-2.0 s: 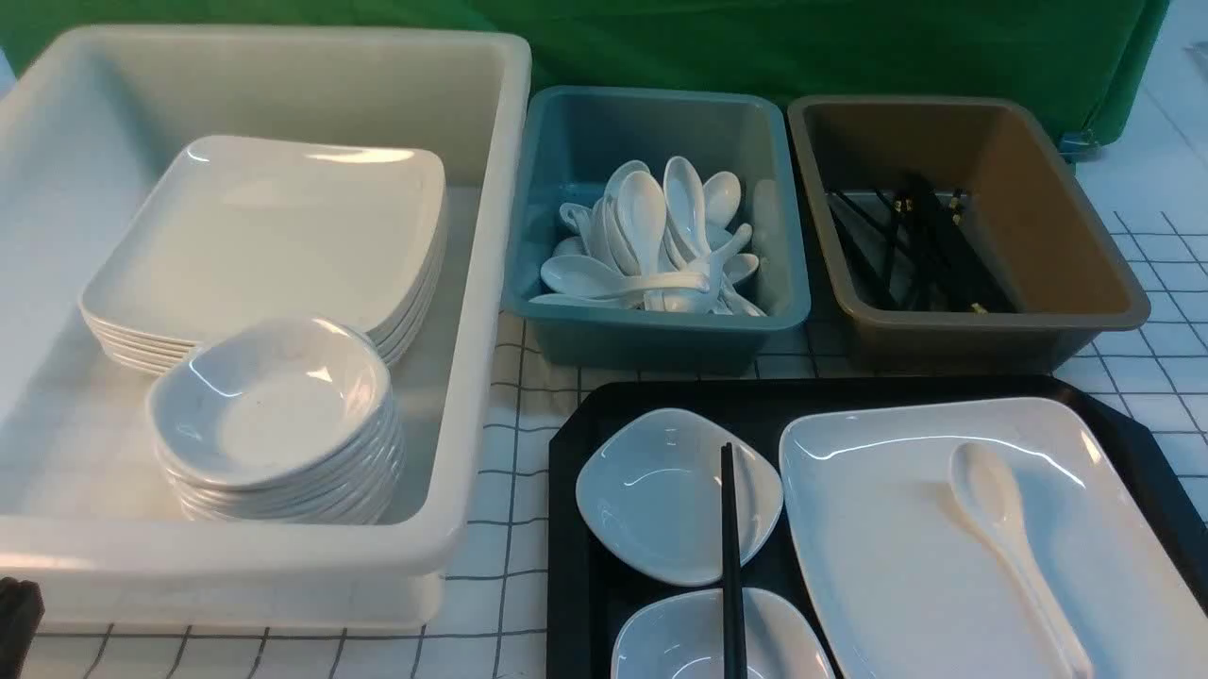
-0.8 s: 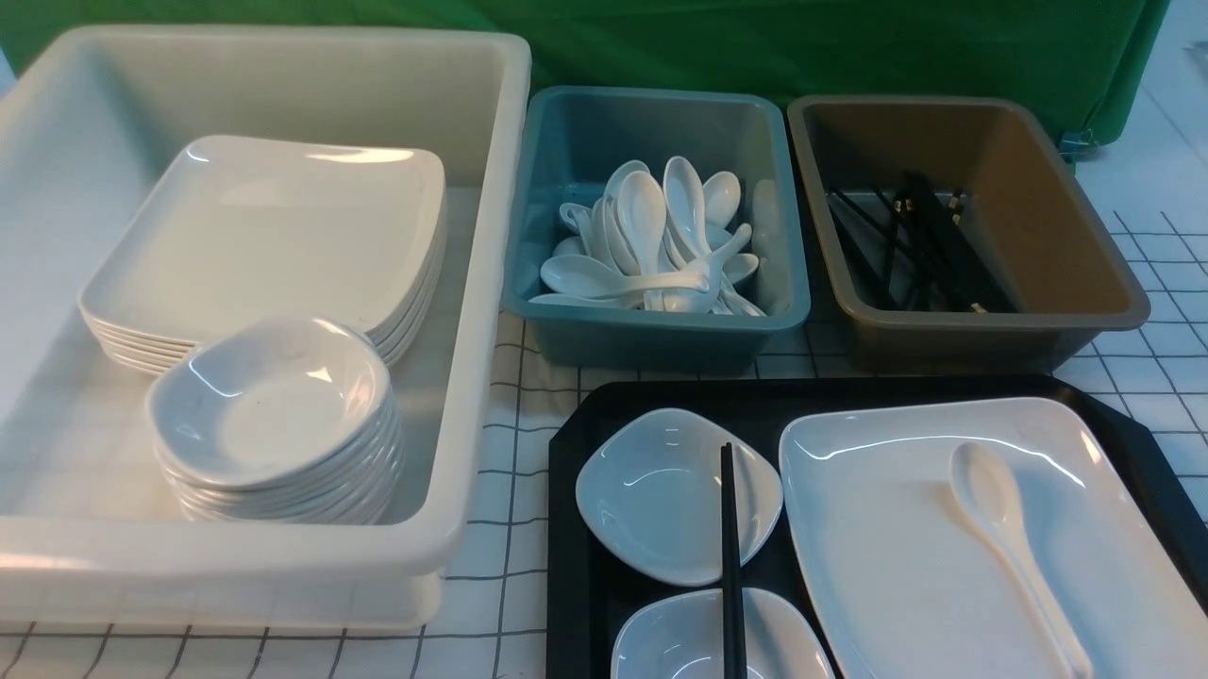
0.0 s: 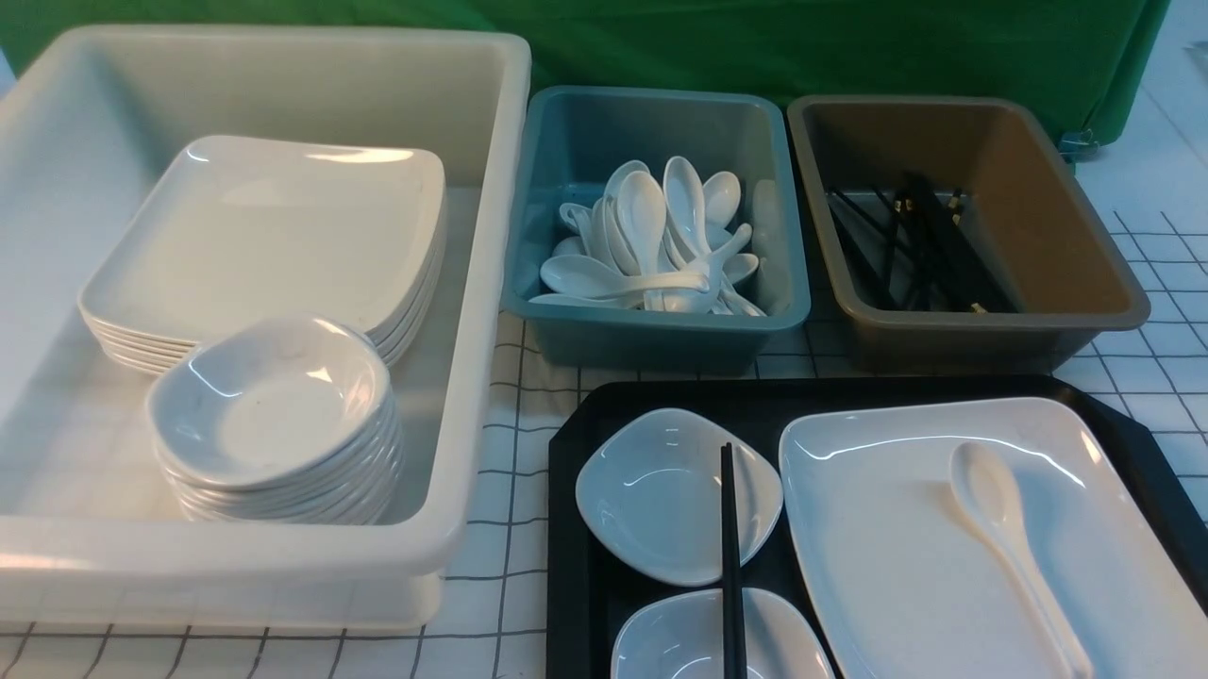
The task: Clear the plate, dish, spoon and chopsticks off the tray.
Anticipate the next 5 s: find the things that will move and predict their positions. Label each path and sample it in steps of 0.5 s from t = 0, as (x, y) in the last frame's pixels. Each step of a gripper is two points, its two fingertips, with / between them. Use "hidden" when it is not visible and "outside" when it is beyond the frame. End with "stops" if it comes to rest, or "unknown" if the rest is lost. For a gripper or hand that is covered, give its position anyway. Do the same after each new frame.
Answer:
white spoon: (1014, 547) (1014, 547) (1014, 547) (1014, 547) (1014, 547) (973, 439) (904, 259) (794, 138) (695, 236) stops
robot's left gripper: outside outside (241, 452)/(242, 452) (325, 388)/(326, 388) (696, 537)/(696, 537) (827, 607)/(827, 607) (682, 396)/(682, 396) (528, 192)/(528, 192) (552, 196)/(553, 196) (755, 621)/(770, 628) (684, 665)/outside
robot's right gripper: outside outside outside outside (1012, 580)/(1084, 558) (1021, 629)/(1063, 617) (986, 488)/(1004, 484) (743, 179)/(758, 177) (680, 201)/(720, 202) (999, 189)/(1001, 188) (1197, 379)/(1205, 376)

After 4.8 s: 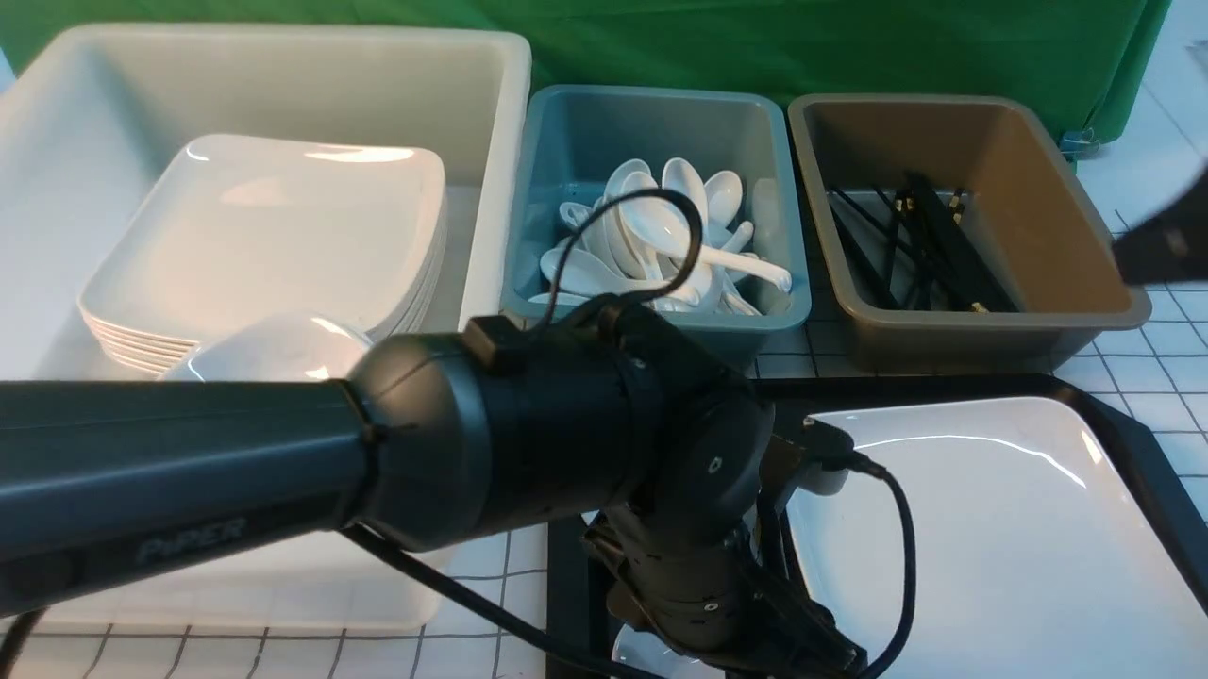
black chopsticks: hidden hidden (774, 600) (925, 279) (975, 149) (949, 149) (927, 188) (915, 239) stops
robot's left gripper: (703, 667)/outside outside outside (942, 310)/(962, 316) (1003, 161)/(1019, 163) (952, 156)/(967, 158) (926, 190)/(950, 195) (864, 221)/(895, 231) (815, 310)/(816, 310) (662, 620)/(670, 625) (624, 623)/(686, 676)
robot's right gripper: (1127, 322)/(1131, 320) outside outside outside outside outside outside outside outside (1096, 571)/(1096, 571) (1056, 574)/(1056, 574)

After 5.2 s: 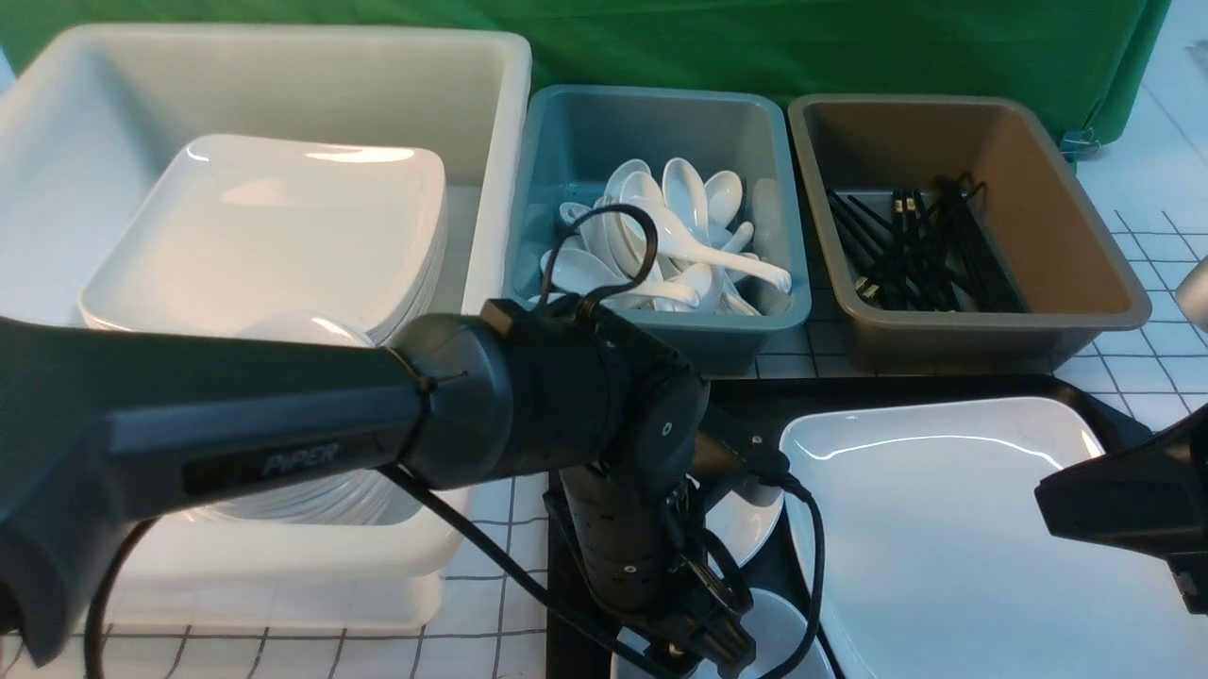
small white dish: (721, 656) (708, 658) (631, 493) (411, 298) (254, 332) (264, 394) stops
small white dish: (679, 496) (679, 496) (679, 496) (679, 496) (679, 496) (679, 496) (679, 496) (679, 496) (679, 496) (585, 209) (332, 252)
robot's left gripper: (626, 633)/outside (639, 658)/(662, 676) (671, 534)/(676, 537) (206, 224)/(211, 222) (176, 359)/(191, 350) (48, 222)/(107, 206) (680, 426)/(695, 439) (683, 530)/(734, 615) (703, 572)/(713, 593) (757, 357)/(761, 361) (281, 266)/(286, 268)
robot's right gripper: (1056, 573)/(1056, 573) (1055, 571)/(1055, 570) (1034, 541)/(1035, 540) (826, 292)/(826, 292) (600, 354)/(600, 354) (827, 336)/(827, 335) outside outside (1098, 525)/(1099, 525) (1107, 395)/(1108, 394) (745, 314)/(745, 313)

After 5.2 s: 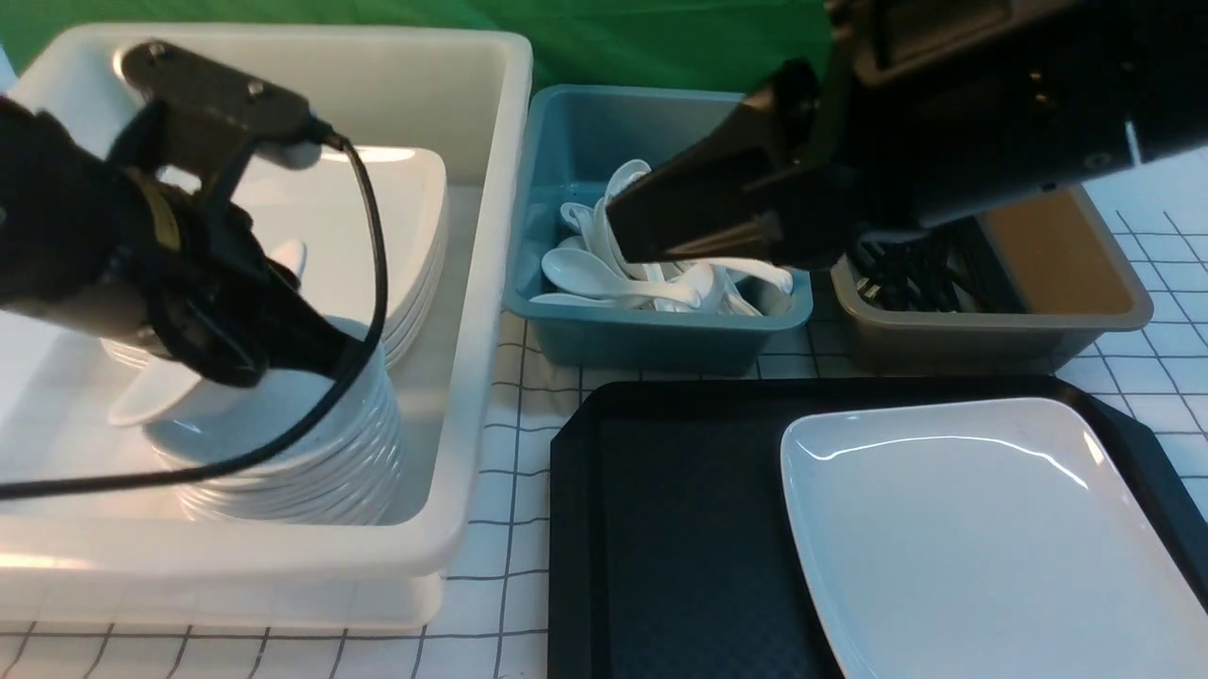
small white dish: (211, 339) (254, 382) hidden hidden hidden hidden hidden (257, 385) stops
white square plate: (995, 556) (995, 556) (995, 556) (995, 556) (995, 556) (999, 564) (969, 520) (874, 390) (560, 91) (236, 79) (231, 160)
robot's left gripper: (286, 347)/(291, 349) (314, 353)/(374, 372) (765, 323)/(771, 324) (807, 404)/(860, 415) (769, 438)/(849, 452) (814, 473)/(843, 479) (855, 395)/(861, 397) (824, 216)/(829, 218) outside (27, 10)/(30, 6) (68, 161)/(71, 157)
robot's right gripper: (632, 314)/(632, 313) (646, 308)/(646, 307) (1145, 273)/(1146, 272) outside outside outside outside outside (1155, 268)/(1156, 267) (828, 241)/(828, 240) (665, 212)/(665, 211)

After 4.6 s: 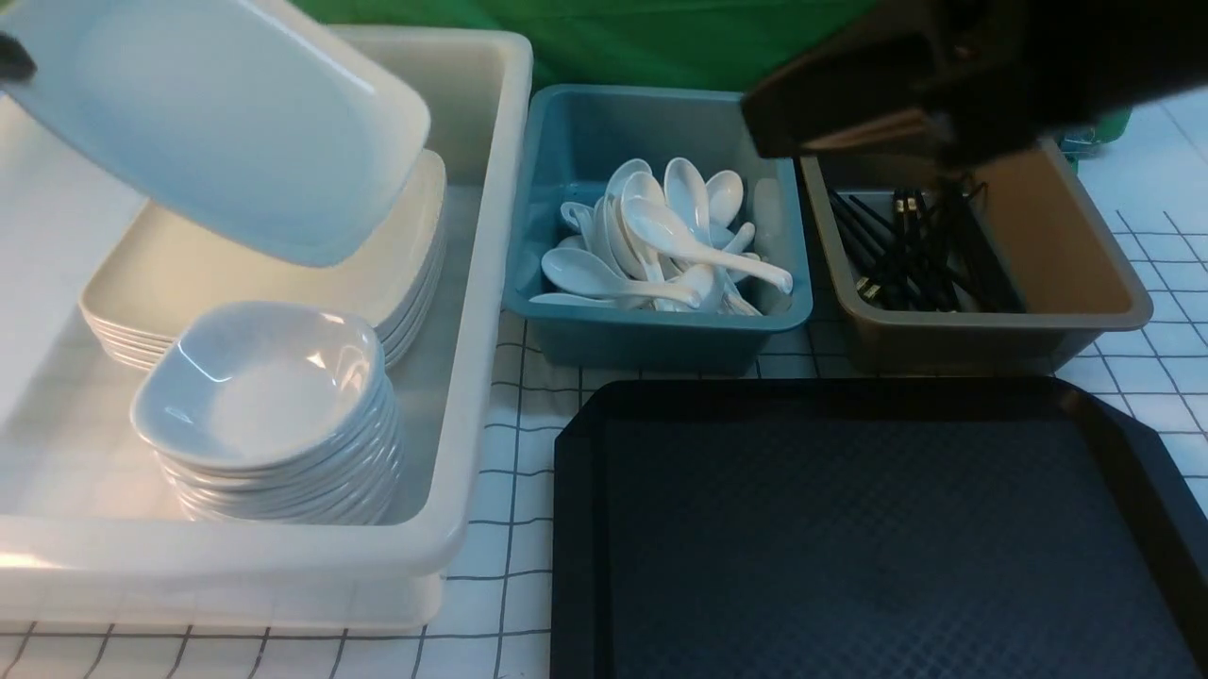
white square plate: (211, 106) (238, 179) (264, 234) stops
robot's left gripper: (30, 69)/(33, 65) (67, 184)/(74, 178) outside/(73, 207) (260, 135)/(263, 135) (336, 236)/(337, 236) (180, 529)/(180, 530) (149, 528)/(150, 528) (138, 526)/(139, 527) (27, 531)/(29, 531) (43, 613)/(45, 613) (43, 614)/(46, 614)
robot's right gripper: (761, 214)/(762, 213) (661, 205)/(662, 204) (660, 201)/(660, 200) (753, 102)/(754, 101) outside outside outside outside stops

